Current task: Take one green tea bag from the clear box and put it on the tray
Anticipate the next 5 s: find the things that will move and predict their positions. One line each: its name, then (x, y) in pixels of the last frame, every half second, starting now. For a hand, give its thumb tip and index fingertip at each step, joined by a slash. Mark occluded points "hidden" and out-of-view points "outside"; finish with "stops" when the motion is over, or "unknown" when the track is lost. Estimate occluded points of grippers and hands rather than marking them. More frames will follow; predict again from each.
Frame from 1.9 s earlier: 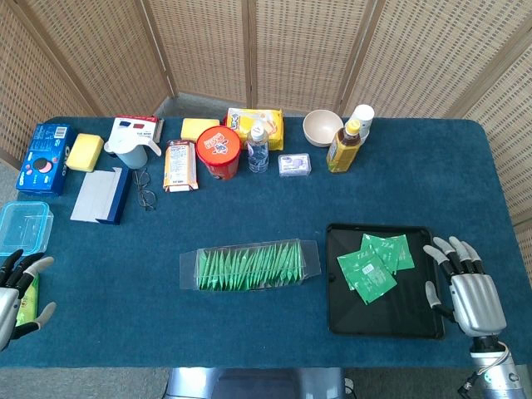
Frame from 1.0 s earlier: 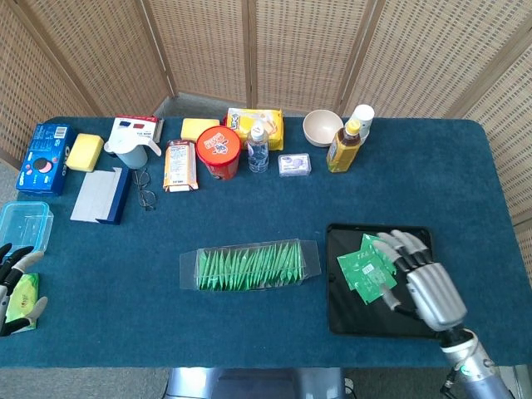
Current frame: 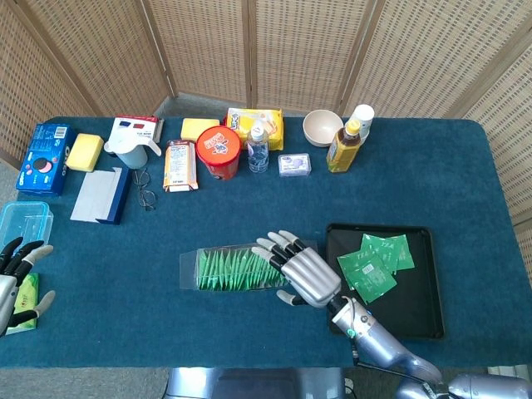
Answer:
green tea bag: (249, 268) (249, 268) (249, 269) (249, 273) (250, 276) (250, 280) stops
left robot hand: (53, 293)/(52, 248) (51, 293)/(49, 248) (48, 293)/(45, 248) (46, 293)/(42, 248) (45, 293)/(42, 248) (43, 293)/(40, 248) (42, 294)/(38, 250) (41, 295)/(37, 250) (41, 296)/(37, 251) (42, 297)/(38, 252) (47, 298)/(44, 253)
right robot hand: (278, 293)/(254, 249) (269, 282)/(244, 245) (262, 267)/(245, 249) (253, 252)/(245, 247) (252, 240)/(247, 238) (251, 234)/(241, 223) (252, 229)/(231, 200) (253, 242)/(222, 198) (267, 273)/(232, 240) (268, 286)/(236, 265) (261, 287)/(239, 273)

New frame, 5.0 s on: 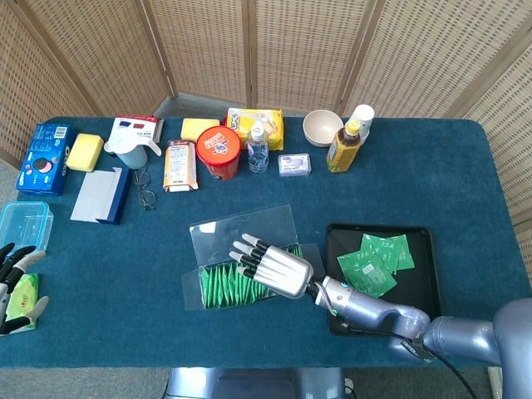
green tea bag: (250, 281) (250, 281) (250, 282) (248, 282) (248, 282) (248, 282) (252, 280) (283, 262) (334, 248) (372, 252) (388, 263)
right robot hand: (261, 287)/(239, 273) (251, 284)/(230, 273) (246, 284)/(227, 272) (243, 282)/(226, 272) (241, 281)/(228, 271) (240, 279)/(231, 272) (245, 275)/(235, 269) (277, 255)/(269, 248) (336, 242)/(330, 236) (377, 245)/(369, 234) (395, 249)/(379, 223)

